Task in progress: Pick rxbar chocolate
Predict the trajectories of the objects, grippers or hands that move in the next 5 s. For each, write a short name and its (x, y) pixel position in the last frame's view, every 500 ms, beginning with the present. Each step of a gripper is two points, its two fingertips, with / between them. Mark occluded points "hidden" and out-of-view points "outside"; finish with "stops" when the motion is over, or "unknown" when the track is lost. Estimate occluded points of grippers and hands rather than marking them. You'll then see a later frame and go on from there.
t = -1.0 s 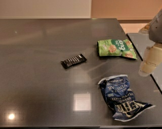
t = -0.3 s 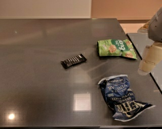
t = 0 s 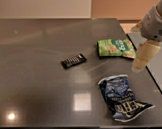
robot gripper: (135, 71)/(131, 31) (121, 66)/(116, 30) (107, 63)/(102, 31) (97, 65)/(91, 35) (87, 66)/(81, 39) (83, 68)/(77, 42) (81, 70)/(74, 45) (78, 70)/(72, 49) (74, 68)/(70, 56) (73, 67)/(70, 59) (73, 66)/(70, 59)

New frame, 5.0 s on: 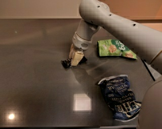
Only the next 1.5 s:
black chocolate RXBAR: (74, 61) (76, 57) (76, 53) (74, 50)
robot gripper: (73, 66)/(70, 59) (73, 58)/(72, 54) (72, 52)/(71, 50) (71, 48)/(70, 46)

